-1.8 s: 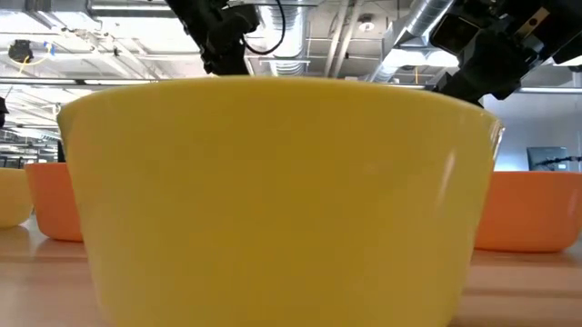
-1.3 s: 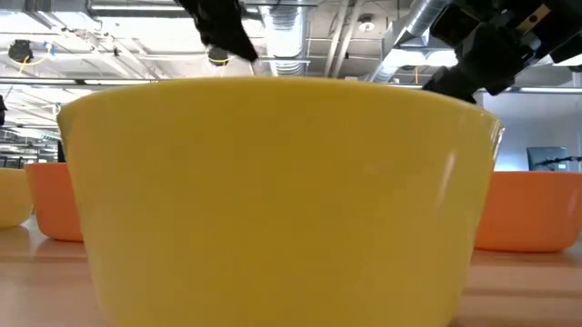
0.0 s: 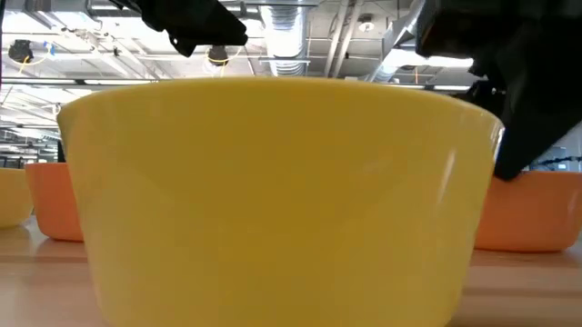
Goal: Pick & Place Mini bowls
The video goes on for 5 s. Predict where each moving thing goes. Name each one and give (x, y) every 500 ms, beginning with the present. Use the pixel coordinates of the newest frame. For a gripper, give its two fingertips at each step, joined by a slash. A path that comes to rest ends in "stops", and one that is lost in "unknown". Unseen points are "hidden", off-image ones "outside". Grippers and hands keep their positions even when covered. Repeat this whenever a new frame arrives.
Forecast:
orange mini bowl: (520, 211) (497, 209) (437, 100) (395, 41) (385, 77) hidden hidden hidden hidden hidden hidden
robot's left gripper: (246, 39)/(244, 31) (247, 36)/(246, 28) (248, 34)/(247, 26) (248, 33)/(247, 25) (249, 33)/(247, 25) (249, 32)/(247, 24) (249, 32)/(248, 24) (249, 32)/(247, 24) (249, 32)/(248, 24) (241, 10)/outside (267, 21)/(264, 6)
robot's right gripper: (501, 179)/(478, 189) (511, 213)/(503, 213) (468, 90)/(466, 90) (400, 30)/(399, 30) (388, 85)/(388, 85) (379, 95)/(379, 95) (374, 99)/(373, 99) (370, 95)/(367, 96) (368, 17)/(363, 20) (421, 21)/(412, 29) (492, 80)/(477, 88)

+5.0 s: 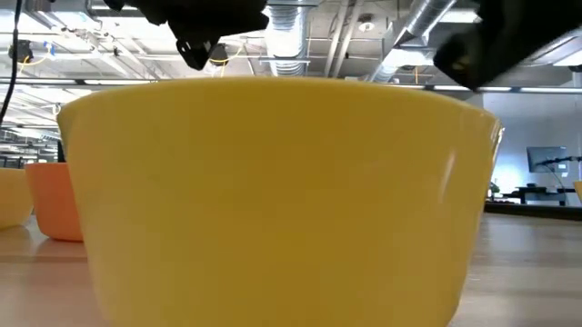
yellow mini bowl: (580, 209) (580, 209) (580, 209) (580, 209) (572, 192) (522, 110) (433, 22) hidden (309, 67) hidden hidden
robot's right gripper: (492, 80)/(477, 88) outside/(579, 144) outside/(574, 142) outside/(576, 165) outside outside (414, 39)/(414, 39) outside (315, 63)/(315, 63) (315, 92)/(315, 92) (320, 97)/(320, 97)

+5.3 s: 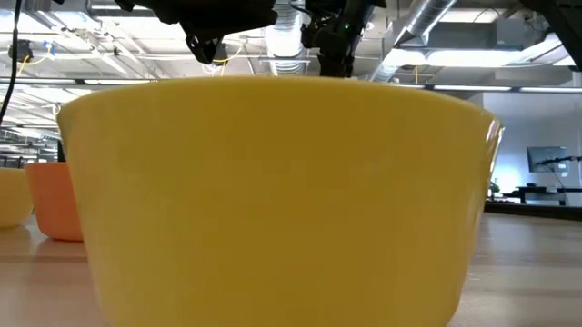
robot's left gripper: (275, 17)/(273, 3) (275, 17)/(273, 3) (275, 17)/(273, 3) (275, 17)/(273, 3) (275, 19)/(273, 6) (275, 19)/(273, 5) (280, 25)/(280, 24) (287, 43)/(287, 43) (287, 41)/(287, 40) (278, 23)/(278, 23) (272, 13)/(272, 13)
robot's right gripper: (318, 96)/(318, 96) (317, 95)/(318, 96) (319, 94)/(319, 95) (316, 106)/(316, 106) (313, 101)/(313, 104) (347, 47)/(347, 51) (389, 72)/(389, 72) (325, 85)/(325, 85) (292, 110)/(292, 110) (297, 94)/(297, 94) (298, 101)/(298, 101)

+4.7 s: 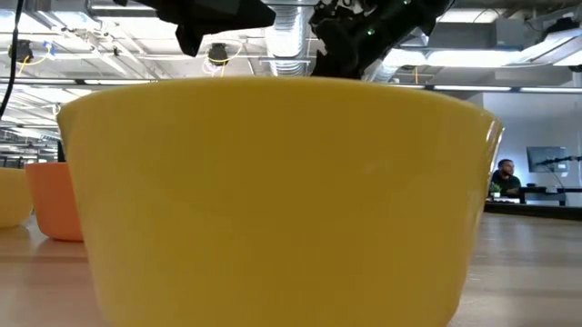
orange mini bowl: (84, 202) (84, 202) (84, 202) (84, 202) (86, 201) (90, 201) (113, 199) (238, 107) (264, 103) (269, 102) hidden
robot's left gripper: (273, 18)/(273, 18) (271, 11)/(271, 10) outside outside (137, 102)/(126, 84) (127, 175)/(114, 169) (137, 196)/(134, 196) (235, 97)/(234, 97) (247, 100)/(246, 100) (261, 96)/(258, 91) (286, 97)/(284, 86)
robot's right gripper: (296, 99)/(296, 99) (299, 95)/(299, 95) outside (422, 32)/(422, 32) (396, 39)/(394, 40) (395, 39)/(384, 48) (385, 42)/(371, 51) (370, 54)/(346, 57) (335, 107)/(311, 103) (336, 131)/(334, 130) (385, 138)/(385, 138)

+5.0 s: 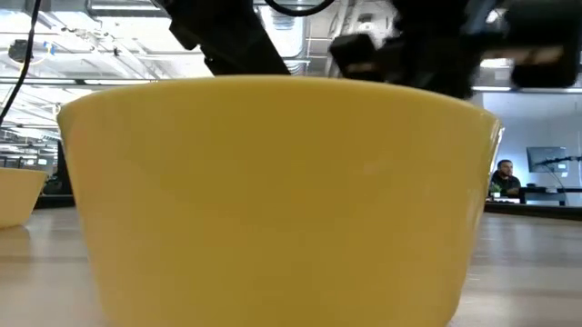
orange mini bowl: hidden (397, 25) (389, 72) (384, 88) (383, 99) hidden hidden hidden hidden hidden hidden
yellow mini bowl: (2, 197) (2, 197) (2, 197) (2, 197) (2, 197) (2, 197) (2, 197) (2, 197) (2, 197) (16, 198) (50, 187)
robot's left gripper: (286, 97)/(284, 86) (286, 101)/(285, 92) (288, 97)/(288, 88) (290, 95)/(290, 86) (291, 94)/(292, 85) (291, 93)/(292, 84) (295, 55)/(296, 39) outside (32, 128)/(39, 119) outside/(3, 166) (17, 184)/(17, 184)
robot's right gripper: (385, 138)/(385, 138) (419, 21)/(419, 21) (396, 68)/(396, 68) (394, 88)/(394, 88) (396, 98)/(396, 98) (392, 91)/(387, 90) (385, 10)/(380, 13) outside (443, 52)/(433, 56) stops

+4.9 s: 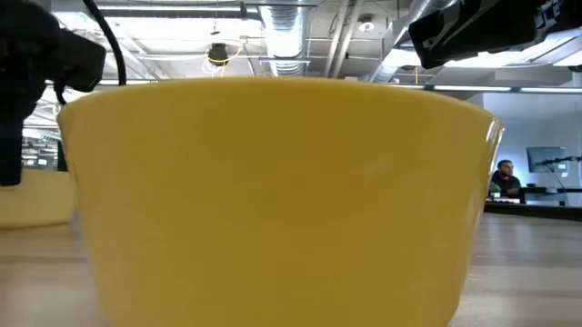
yellow mini bowl: (30, 198) (129, 144) (227, 89) (306, 50) (306, 75) hidden hidden hidden hidden hidden hidden
robot's left gripper: (13, 186)/(14, 185) (149, 68)/(149, 68) (288, 14)/(288, 13) (294, 42)/(294, 42) (292, 67)/(292, 67) (285, 89)/(284, 89) (294, 85)/(293, 86) (316, 38)/(315, 33) outside outside outside
robot's right gripper: (442, 51)/(432, 54) (442, 51)/(432, 55) (441, 50)/(431, 53) (440, 50)/(430, 52) (438, 44)/(428, 47) (438, 45)/(428, 47) (438, 45)/(428, 47) (422, 39)/(412, 42) outside outside outside

